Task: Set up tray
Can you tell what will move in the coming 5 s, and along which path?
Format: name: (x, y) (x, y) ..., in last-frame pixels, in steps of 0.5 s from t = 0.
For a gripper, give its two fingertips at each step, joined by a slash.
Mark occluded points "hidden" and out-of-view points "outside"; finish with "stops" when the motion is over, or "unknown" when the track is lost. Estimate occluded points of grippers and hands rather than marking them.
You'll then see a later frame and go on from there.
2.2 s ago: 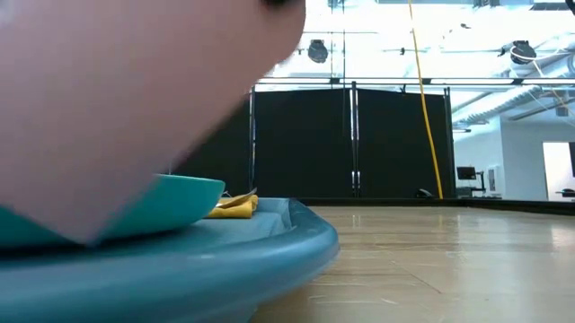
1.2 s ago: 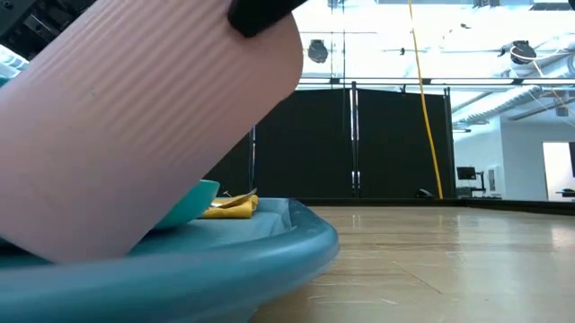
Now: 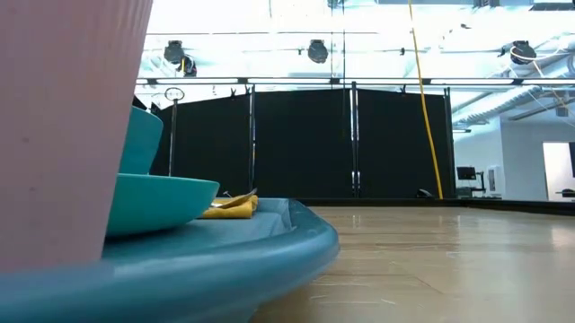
pink cup: (49, 121) (49, 121) (49, 121) (49, 121) (49, 121) (49, 121) (49, 121) (49, 121) (43, 120) (34, 118) (31, 118)
blue tray: (135, 260) (135, 260) (135, 260) (135, 260) (135, 260) (135, 260) (135, 260) (135, 260) (124, 259) (111, 258) (108, 258)
green plate: (76, 208) (76, 208) (76, 208) (76, 208) (76, 208) (76, 208) (76, 208) (76, 208) (71, 208) (63, 207) (61, 207)
right gripper: outside (346, 54)/(355, 49) (352, 72)/(363, 88) (359, 92)/(372, 133) (346, 117)/(364, 171) (308, 151)/(333, 202) (292, 167)/(321, 214) (284, 169)/(316, 213) (273, 167)/(302, 208) (261, 161)/(285, 199) (252, 119)/(268, 148)

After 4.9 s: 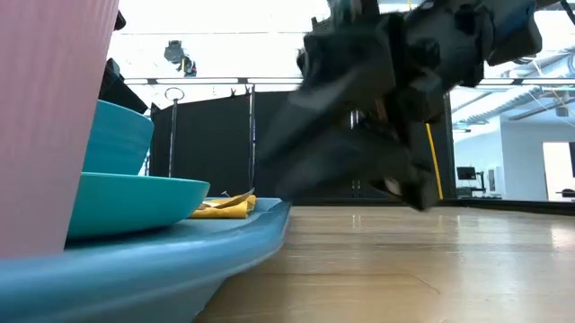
pink cup: (31, 118) (31, 118) (31, 118) (36, 118) (43, 118) (70, 121) (201, 114) (268, 110) (303, 107) (316, 106) (323, 112)
blue tray: (108, 258) (108, 258) (108, 258) (112, 258) (118, 258) (157, 262) (228, 266) (255, 264) (260, 259) (263, 258) (267, 258)
green plate: (61, 207) (61, 207) (61, 207) (62, 207) (65, 207) (79, 206) (74, 203) (80, 202) (92, 201) (99, 202) (112, 205)
teal bowl: (49, 145) (49, 145) (49, 145) (50, 145) (52, 144) (61, 144) (73, 134) (97, 134) (127, 137) (138, 140) (149, 144)
right gripper: (259, 161)/(279, 192) (235, 4)/(238, 27) (34, 90)/(76, 106) (124, 163)/(156, 173) (199, 223)/(224, 227) (274, 233)/(296, 232) (389, 250)/(384, 241) (437, 253)/(423, 241) (453, 248)/(437, 237) (461, 246)/(445, 235) (425, 200)/(411, 194)

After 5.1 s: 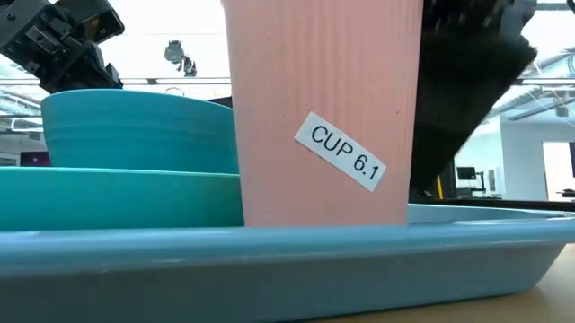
pink cup: (324, 113) (324, 113) (324, 113) (324, 113) (324, 113) (334, 114) (376, 118) (393, 121) (396, 125) (414, 131) (428, 139)
blue tray: (268, 258) (268, 258) (268, 258) (268, 258) (268, 258) (268, 258) (270, 255) (272, 252) (273, 251) (275, 249) (281, 245)
green plate: (115, 206) (115, 206) (115, 206) (115, 206) (115, 206) (121, 206) (147, 203) (161, 202) (173, 202) (193, 202) (218, 202)
teal bowl: (151, 145) (151, 145) (151, 145) (151, 145) (151, 145) (157, 146) (183, 147) (198, 148) (210, 149) (226, 151) (241, 153)
left gripper: (146, 113)/(140, 119) (102, 121)/(83, 123) (58, 100)/(36, 95) outside outside outside outside outside outside outside outside
right gripper: (415, 188)/(402, 184) (392, 102)/(383, 100) (383, 76)/(374, 74) (403, 126)/(396, 122) (395, 113)/(390, 109) (397, 111)/(391, 106) (409, 110)/(403, 105) (421, 114)/(415, 110) (404, 93)/(399, 88) (386, 60)/(382, 55) (384, 56)/(381, 51)

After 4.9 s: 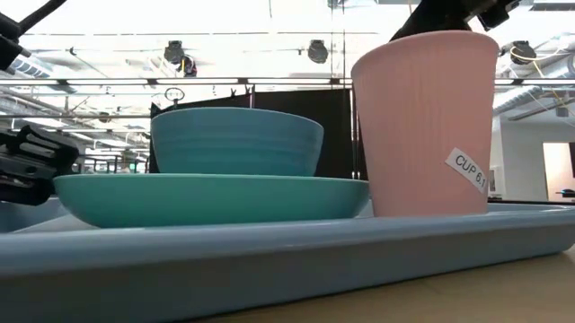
pink cup: (426, 137) (434, 148) (443, 158) (440, 164) (438, 168) stops
blue tray: (279, 247) (290, 240) (301, 234) (308, 227) (312, 223) (312, 223) (312, 223) (312, 223) (312, 223) (312, 223) (308, 219)
green plate: (212, 202) (240, 201) (268, 201) (284, 200) (294, 199) stops
teal bowl: (237, 153) (259, 157) (280, 161) (293, 165) (301, 167) stops
yellow napkin: hidden hidden (157, 207) hidden hidden hidden (198, 204) (198, 204) (198, 204) (198, 204) hidden
left gripper: outside outside (68, 211)/(76, 203) (142, 201)/(149, 194) (181, 197)/(188, 190) (143, 201)/(150, 194) (90, 189)/(100, 185) (90, 194)/(107, 183) (93, 208)/(113, 193) (107, 216)/(123, 199) (114, 214)/(123, 202)
right gripper: (384, 56)/(381, 51) (385, 55)/(381, 50) (385, 55)/(381, 49) (385, 55)/(381, 49) (385, 55)/(381, 49) (385, 54)/(381, 49) (384, 54)/(379, 48) (384, 67)/(380, 61) stops

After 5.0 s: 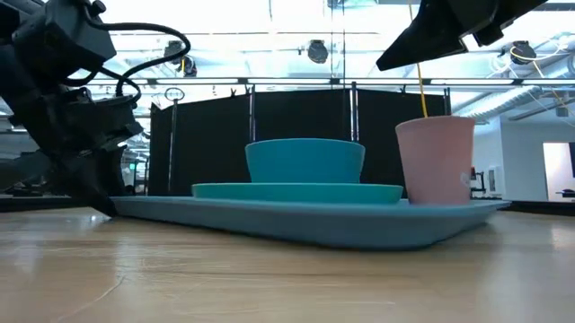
pink cup: (437, 169) (405, 175) (378, 179) (372, 178) (370, 181) (371, 180) (383, 178) (389, 176) stops
blue tray: (308, 219) (288, 214) (270, 209) (261, 207) (264, 211) (261, 212) (256, 216) (262, 214) (266, 211) (266, 222) (266, 222)
green plate: (297, 198) (290, 197) (283, 196) (279, 194) (284, 196) (281, 196) stops
teal bowl: (305, 168) (297, 171) (289, 174) (286, 172) (289, 173) (287, 172) (285, 167) stops
yellow napkin: hidden hidden (196, 199) hidden (172, 199) (164, 199) (150, 199) hidden hidden (133, 201) (133, 201)
metal fork: hidden hidden (199, 195) (189, 194) (181, 196) (174, 196) (162, 196) hidden hidden (147, 197) (147, 197)
left gripper: (114, 214)/(123, 202) (114, 215)/(122, 203) (111, 216)/(119, 204) (102, 216)/(111, 202) (107, 220)/(115, 205) (92, 223)/(102, 206) (28, 226)/(43, 208) (0, 220)/(16, 199) (0, 208)/(18, 190) (0, 211)/(16, 199) (0, 188)/(25, 182)
right gripper: (381, 70)/(376, 64) (381, 70)/(376, 64) (381, 70)/(376, 64) (381, 70)/(376, 64) (380, 69)/(376, 63) (380, 69)/(376, 63) (380, 69)/(376, 63) (379, 68)/(375, 62) (379, 68)/(375, 62) (379, 68)/(375, 62) (358, 48)/(355, 43)

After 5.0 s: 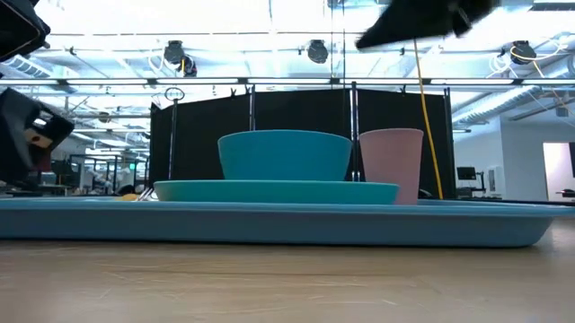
yellow napkin: (133, 201) (133, 201) (133, 201) (133, 201) (133, 201) (133, 201) (133, 201) (132, 201) (127, 201) (119, 200) (115, 200)
left gripper: (0, 188)/(25, 182) (38, 137)/(50, 133) (36, 161)/(57, 157) (54, 162)/(74, 154) (72, 163)/(90, 151) (93, 189)/(114, 178) (80, 202)/(108, 194) (80, 211)/(104, 206) (86, 213)/(96, 208) (74, 212)/(85, 208) (58, 210)/(80, 207)
right gripper: (358, 48)/(355, 43) (254, 33)/(251, 23) (243, 25)/(237, 13) outside outside outside outside outside outside outside outside

